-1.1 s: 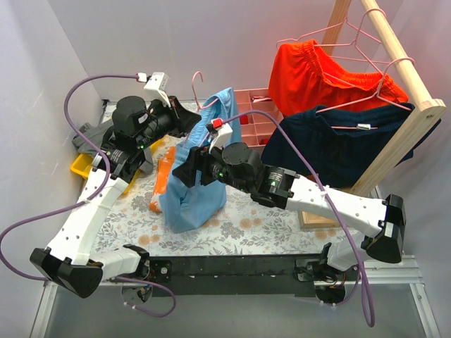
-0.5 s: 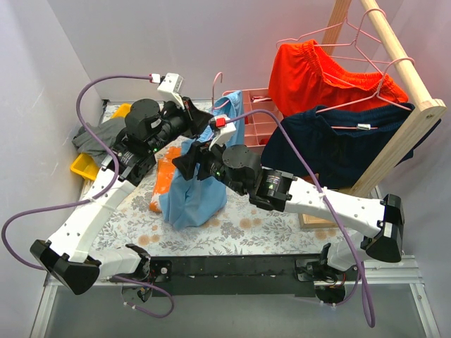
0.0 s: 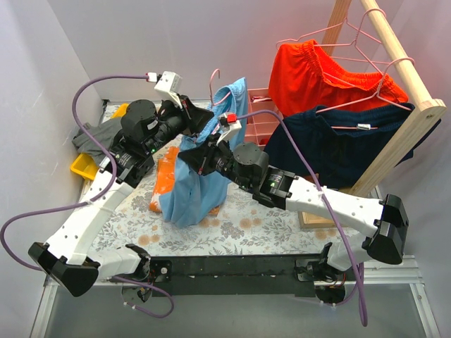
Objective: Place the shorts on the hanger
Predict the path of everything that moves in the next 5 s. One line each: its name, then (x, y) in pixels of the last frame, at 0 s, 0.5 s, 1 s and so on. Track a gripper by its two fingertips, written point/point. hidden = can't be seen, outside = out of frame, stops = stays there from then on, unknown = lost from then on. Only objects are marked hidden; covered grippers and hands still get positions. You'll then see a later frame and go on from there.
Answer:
light blue shorts: (204, 159) (203, 158) (207, 151) (216, 133) (254, 107) (279, 107) (294, 106) (299, 108) (304, 111) (306, 115) (307, 119)
pink wire hanger: (214, 111) (214, 110) (217, 102) (230, 83) (272, 58) (308, 55) (334, 58) (344, 61) (352, 68) (357, 74) (360, 81)
robot's left gripper: (213, 113)/(214, 113) (211, 112)/(214, 113) (194, 95)/(218, 103) (150, 84)/(176, 92) (150, 80)/(177, 88) (158, 79)/(184, 86) (163, 79)/(190, 86) (164, 77)/(191, 85) (165, 78)/(192, 86) stops
robot's right gripper: (181, 153)/(181, 153) (178, 152)/(179, 152) (179, 141)/(180, 141) (185, 111)/(186, 111) (219, 80)/(220, 80) (252, 70)/(252, 70) (275, 64)/(276, 65) (287, 63)/(288, 64) (296, 63)/(296, 63) (304, 67)/(304, 68) (308, 76)/(308, 77)

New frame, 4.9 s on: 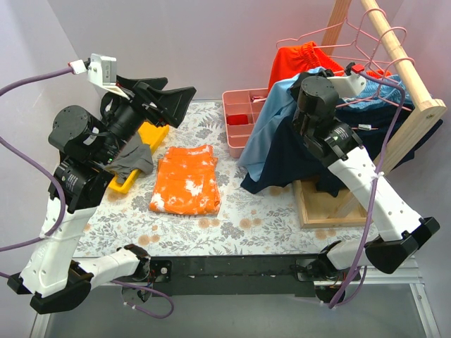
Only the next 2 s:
pink wire hanger: (359, 80) (360, 86) (359, 90) stops
robot's left gripper: (167, 79)/(194, 87) (168, 80)/(195, 89) (175, 93)/(201, 100) (182, 104)/(206, 108) (166, 127)/(193, 122)
robot's right gripper: (306, 75)/(306, 76) (306, 77)/(307, 79) (292, 80)/(307, 96) (263, 82)/(280, 93) (209, 116)/(233, 118)

